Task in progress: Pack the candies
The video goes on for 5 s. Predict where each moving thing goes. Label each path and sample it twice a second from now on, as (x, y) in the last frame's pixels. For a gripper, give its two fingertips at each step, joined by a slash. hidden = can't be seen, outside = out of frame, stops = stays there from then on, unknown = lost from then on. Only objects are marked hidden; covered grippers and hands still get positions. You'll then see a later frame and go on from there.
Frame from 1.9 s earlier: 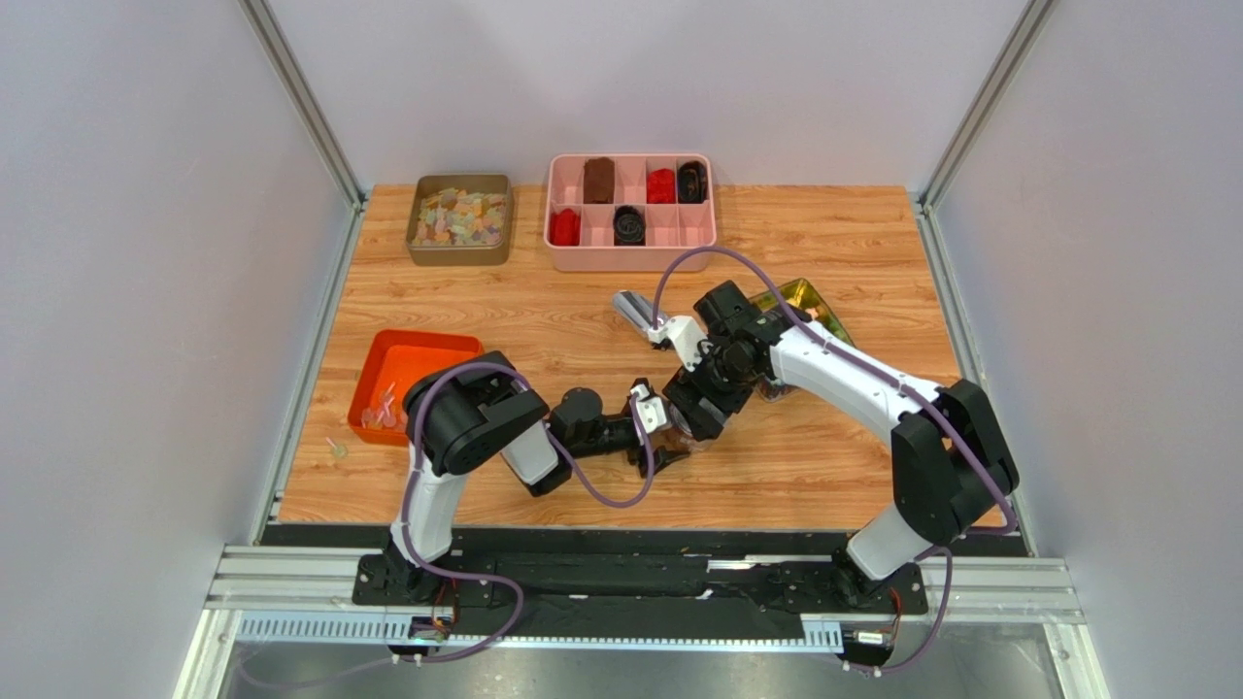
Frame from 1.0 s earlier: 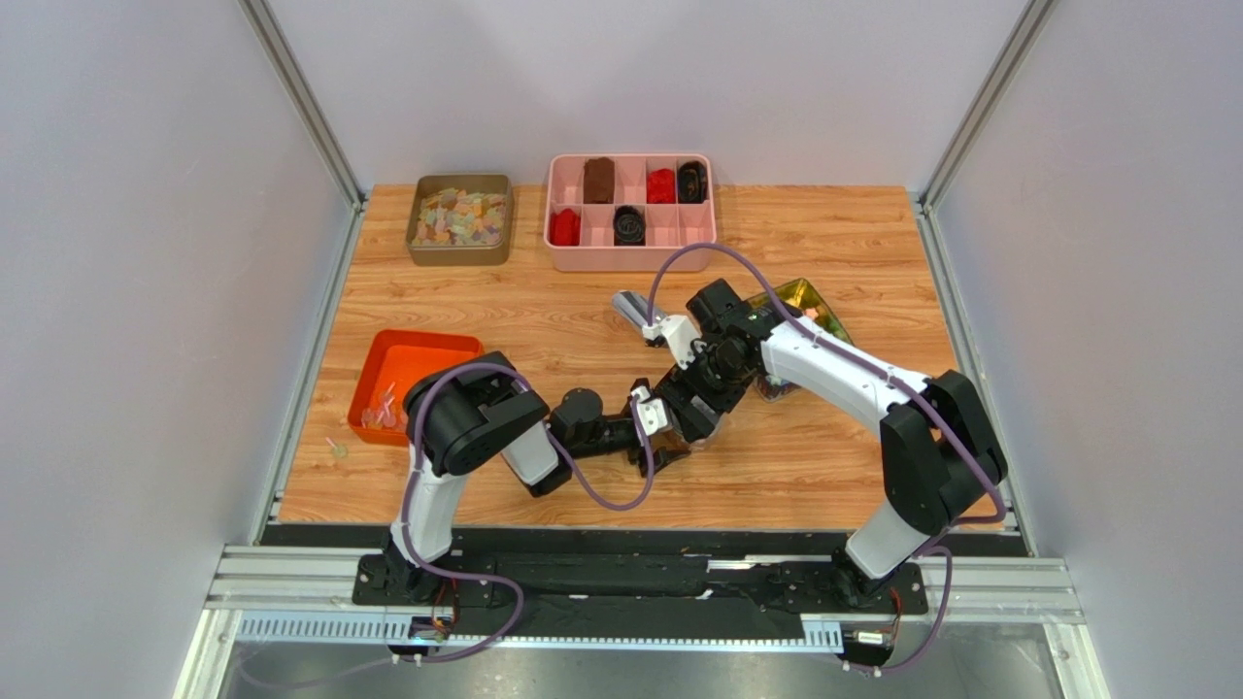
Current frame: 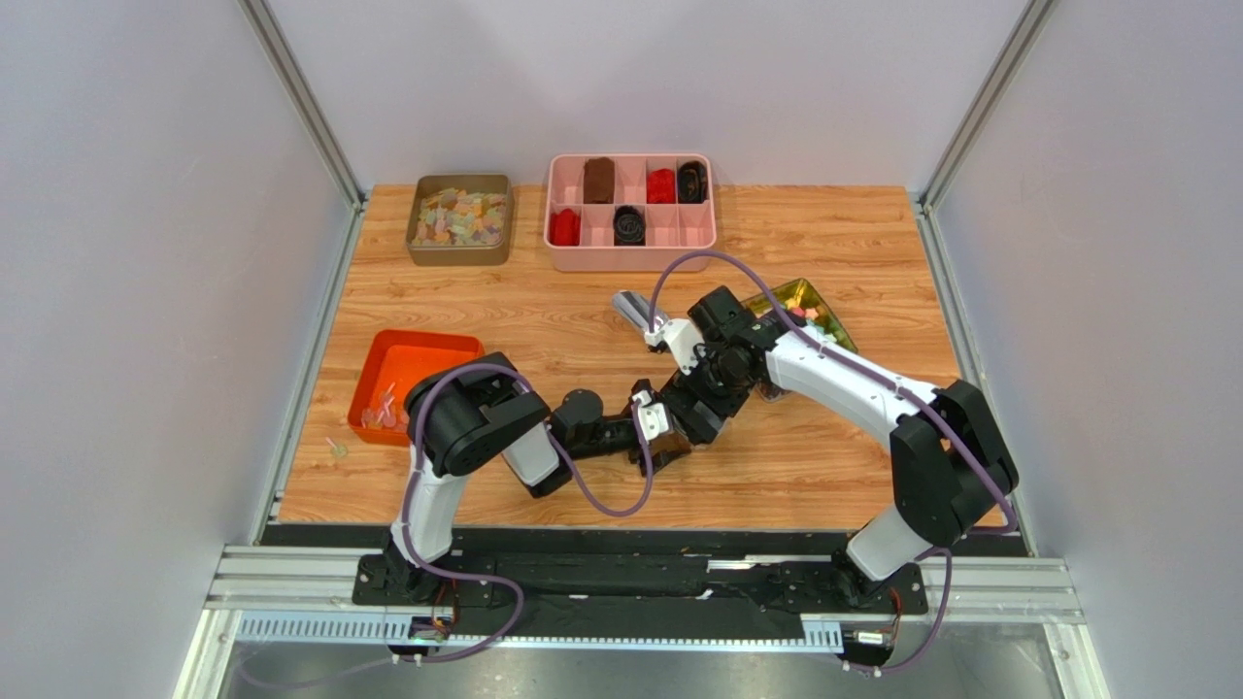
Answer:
small round jar with silver lid: (682, 423) (683, 422) (686, 419) (689, 416) (695, 412) (695, 411) (695, 410) (695, 410) (696, 410) (699, 412) (706, 419)
robot's right gripper: (691, 442)/(719, 406) (688, 441)/(717, 404) (690, 443)/(719, 405) (688, 435)/(717, 400) (684, 426)/(715, 394) (687, 417)/(722, 390) (685, 417)/(721, 385) (695, 383)/(711, 369) (684, 388)/(692, 381) (694, 386)/(699, 382) (707, 394)/(712, 390)

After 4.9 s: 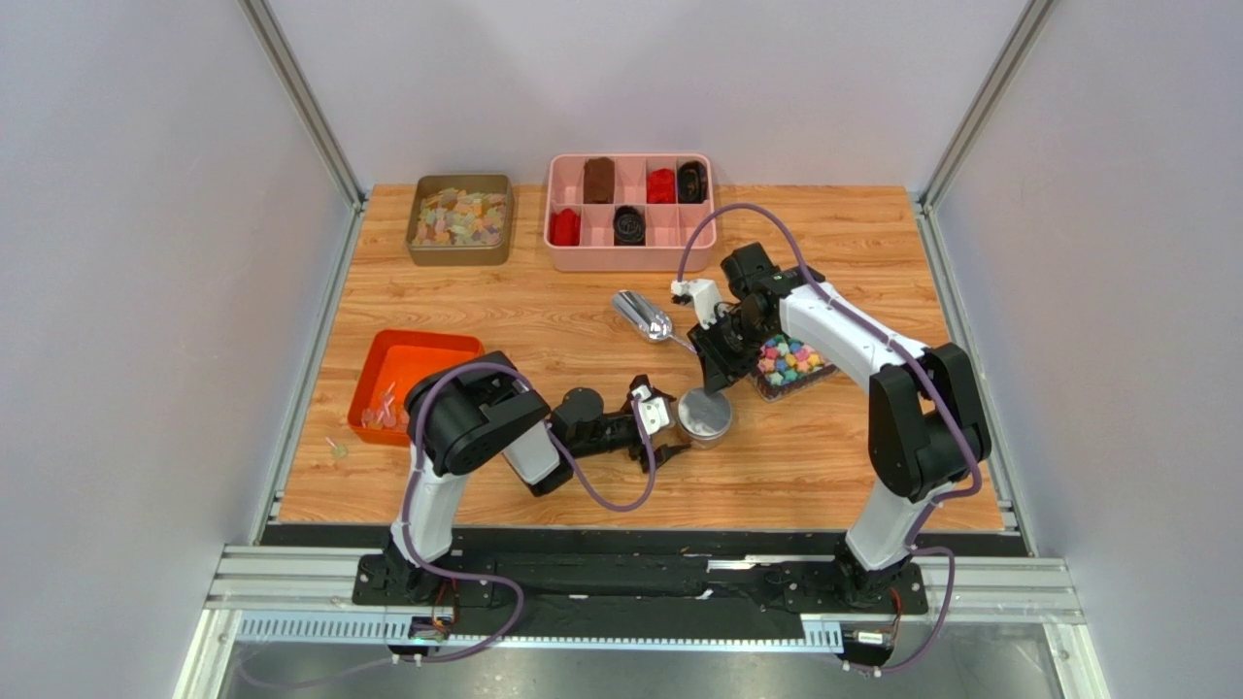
robot's left gripper: (677, 399)/(691, 444) (692, 415)/(699, 465) (698, 409)/(708, 458) stops
robot's right gripper: (706, 393)/(711, 388) (708, 396)/(713, 392) (709, 399)/(713, 395) (709, 399)/(713, 395) (716, 402)/(720, 397) (732, 418)/(737, 414) (712, 389)/(720, 380) (696, 390)/(703, 383) (707, 390)/(711, 385) (722, 401)/(726, 397) (733, 412)/(736, 407)

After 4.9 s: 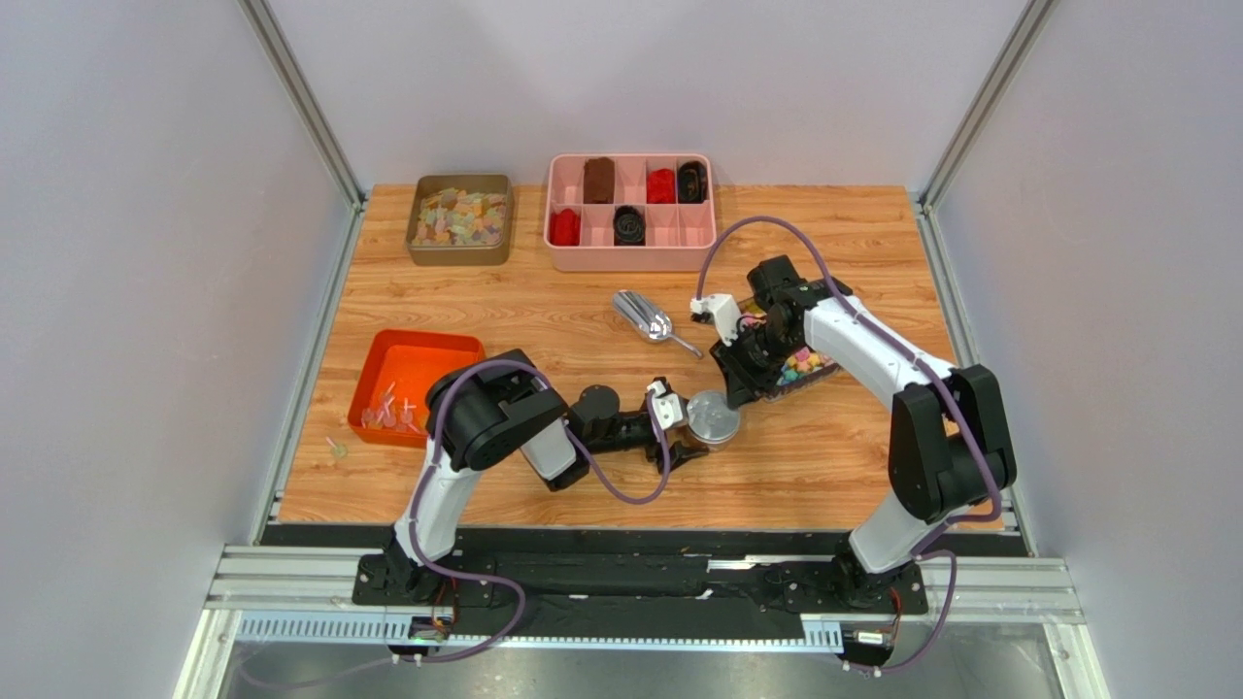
small round jar with silver lid: (713, 419) (710, 414) (709, 412) (709, 412) (710, 414) (711, 415) (709, 417) (702, 424) (676, 432) (643, 425) (637, 421)
robot's left gripper: (697, 405)/(708, 446) (692, 399)/(705, 440) (692, 399)/(705, 440) (692, 399)/(705, 440) (694, 401)/(707, 442) (695, 402)/(707, 444) (675, 396)/(692, 443) (637, 358)/(658, 408) (569, 295)/(595, 345) (521, 274)/(551, 322) (472, 242)/(509, 292)
robot's right gripper: (730, 408)/(733, 404) (723, 396)/(734, 382) (692, 389)/(700, 380) (693, 387)/(696, 383) (707, 388)/(710, 385) (712, 391)/(716, 386) (711, 401)/(726, 384) (718, 424)/(734, 408) (681, 432)/(695, 416) (637, 412)/(655, 390) (702, 336)/(737, 287)

